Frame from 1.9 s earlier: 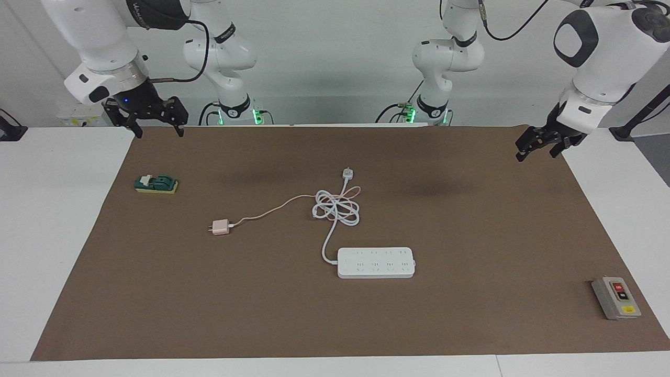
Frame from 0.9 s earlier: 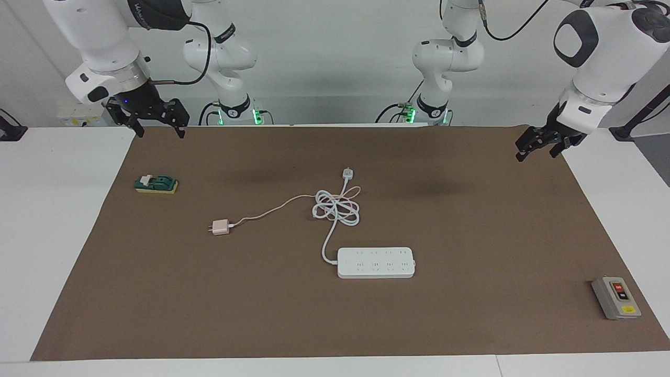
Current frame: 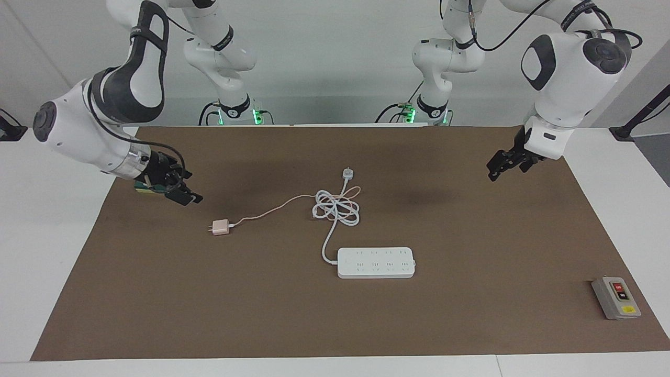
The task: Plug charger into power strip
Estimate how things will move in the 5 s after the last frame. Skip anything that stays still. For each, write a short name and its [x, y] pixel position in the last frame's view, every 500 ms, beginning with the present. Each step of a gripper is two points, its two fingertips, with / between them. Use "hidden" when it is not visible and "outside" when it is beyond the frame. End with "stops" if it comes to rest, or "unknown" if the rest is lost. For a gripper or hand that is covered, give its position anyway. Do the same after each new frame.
pink charger with cable: [220, 227] [220, 227] [220, 227] [220, 227] [220, 227] [220, 226] [229, 226] [266, 223] [322, 216] [360, 215] [370, 223]
robot's left gripper: [494, 178]/[522, 169] [461, 188]/[490, 182] [457, 182]/[485, 182] [453, 177]/[473, 188] [448, 181]/[451, 199] [431, 192]/[423, 210] [396, 195]/[390, 212] [390, 211]/[386, 227] [391, 212]/[385, 227] [386, 209]/[380, 225] [385, 208]/[380, 225]
robot's right gripper: [190, 177]/[200, 199] [196, 198]/[198, 224] [204, 204]/[205, 229] [211, 210]/[213, 234] [219, 214]/[220, 237] [222, 220]/[222, 232] [228, 223]/[229, 236] [267, 218]/[268, 232] [322, 211]/[325, 226] [360, 210]/[363, 225] [370, 220]/[373, 235]

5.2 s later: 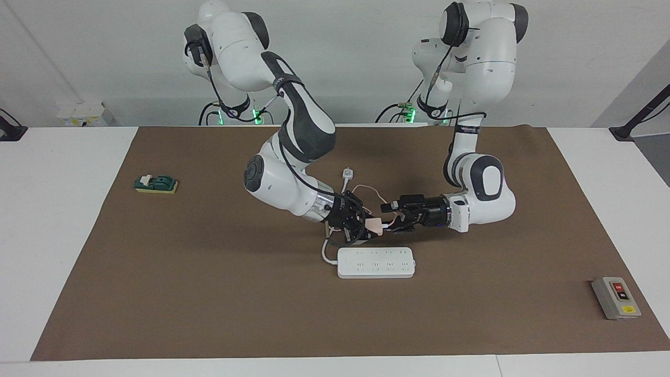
pink charger with cable: [374, 225] [374, 225] [375, 225] [377, 225] [379, 225] [379, 225] [380, 225] [382, 226] [395, 222] [409, 214] [426, 204]
robot's left gripper: [383, 210]/[379, 227] [377, 211]/[375, 229] [378, 213]/[375, 231] [378, 216]/[375, 234] [381, 218]/[378, 236] [377, 226]/[376, 232] [377, 227]/[376, 232] [381, 227]/[380, 233] [395, 226]/[394, 232] [408, 215]/[409, 218] [426, 212]/[428, 211]
robot's right gripper: [371, 221]/[374, 236] [372, 221]/[374, 236] [372, 221]/[375, 236] [375, 220]/[378, 234] [375, 220]/[378, 234] [375, 219]/[378, 234] [375, 219]/[378, 236] [363, 218]/[366, 248] [319, 228]/[317, 261] [278, 222]/[274, 254] [243, 210]/[249, 238]

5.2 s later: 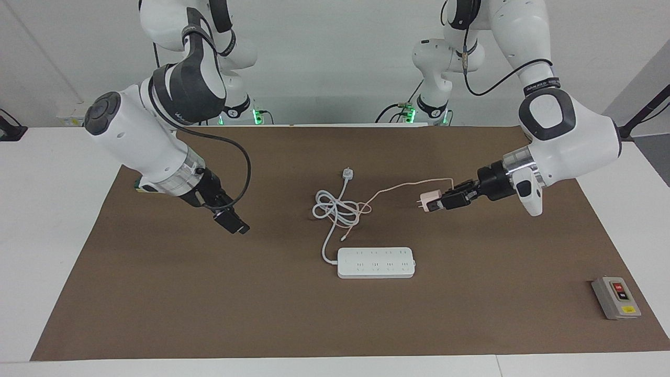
pink charger with cable: [431, 200] [415, 183] [405, 177] [420, 188] [419, 201] [415, 213] [427, 213] [423, 239] [432, 244] [434, 248] [435, 249]
robot's left gripper: [430, 207]/[433, 204] [415, 188]/[418, 182] [407, 183]/[411, 177] [423, 195]/[427, 188] [426, 212]/[427, 203] [419, 222]/[419, 213] [434, 220]/[433, 211] [429, 247]/[428, 238] [443, 250]/[441, 241] stops
robot's right gripper: [232, 206]/[245, 229] [188, 196]/[218, 206] [153, 172]/[192, 170] [153, 138]/[191, 132] [150, 138]/[188, 133] [144, 136]/[183, 132] stops

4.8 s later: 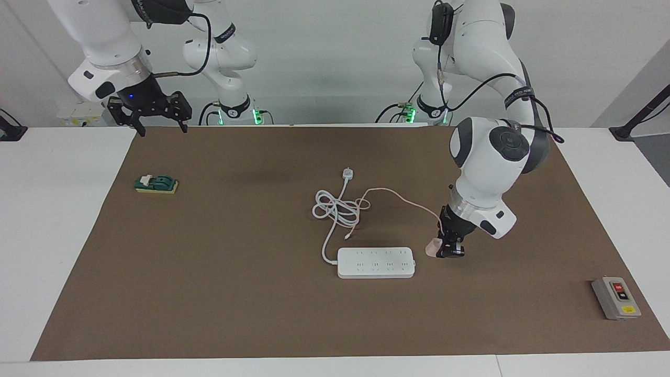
pink charger with cable: [434, 247] [435, 251] [419, 250] [408, 246] stops
robot's left gripper: [441, 255]/[440, 246] [444, 258]/[441, 249] [425, 256]/[422, 247] [414, 252]/[412, 243] stops

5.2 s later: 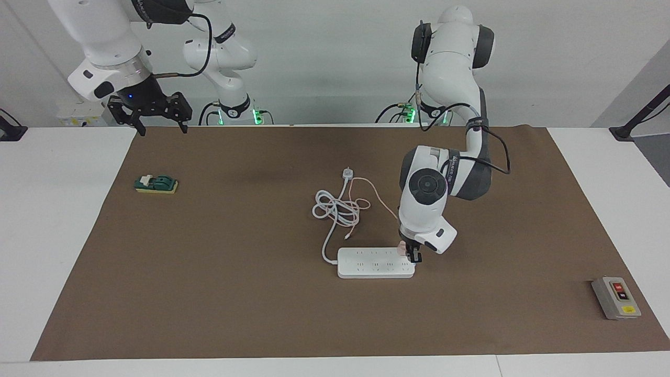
robot's left gripper: [410, 254]/[408, 245] [409, 255]/[408, 246] [409, 255]/[407, 246] [409, 255]/[407, 246] [417, 256]/[412, 228] [434, 217]/[437, 187] [489, 183]/[513, 164] [535, 159]/[567, 152] [519, 141]/[551, 138] stops

